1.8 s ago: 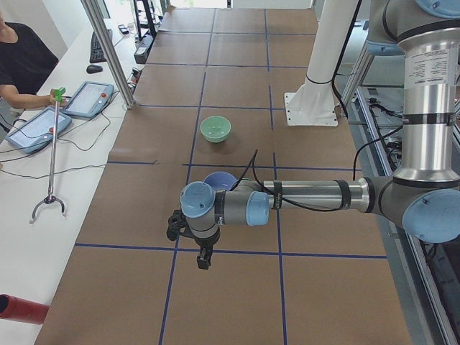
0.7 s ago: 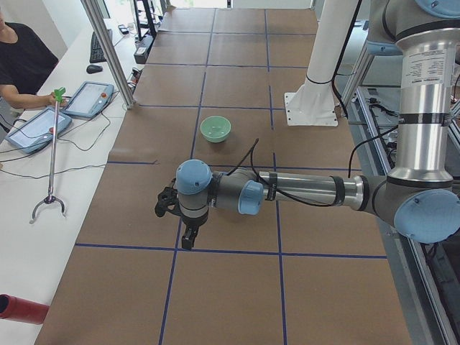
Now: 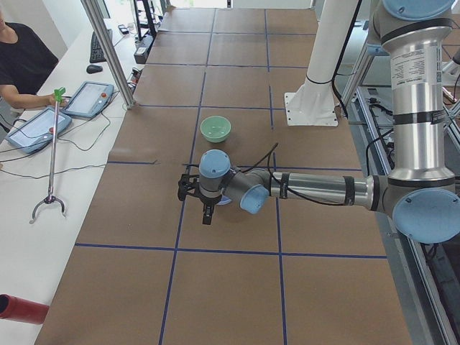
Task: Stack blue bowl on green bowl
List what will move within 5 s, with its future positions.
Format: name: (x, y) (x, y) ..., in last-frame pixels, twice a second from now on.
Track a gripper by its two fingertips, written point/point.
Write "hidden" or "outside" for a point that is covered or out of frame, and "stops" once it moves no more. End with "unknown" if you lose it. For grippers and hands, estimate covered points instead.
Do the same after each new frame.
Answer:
blue bowl: (220, 188) (220, 188) (220, 187) (221, 183) (221, 179) (218, 160) (213, 135) (213, 119) (215, 108) (215, 115) (215, 122)
black robot gripper: (206, 224)/(208, 215) (214, 220)/(215, 211) (221, 216)/(222, 207) (221, 210)/(222, 202) (221, 203)/(222, 197) (218, 180)/(218, 175) (212, 151)/(213, 147) (215, 133)/(215, 130) (220, 120)/(219, 117) (220, 126)/(219, 124) (219, 133)/(219, 130)

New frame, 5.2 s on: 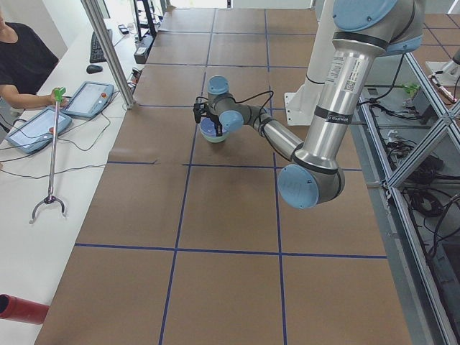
black robot gripper: (219, 136)/(218, 133) (207, 145)/(208, 141) (195, 154)/(198, 149) (183, 163)/(187, 157) (186, 211)/(190, 204) (196, 235)/(199, 228) (208, 251)/(210, 244) (213, 260)/(215, 252) (212, 261)/(214, 253) stops

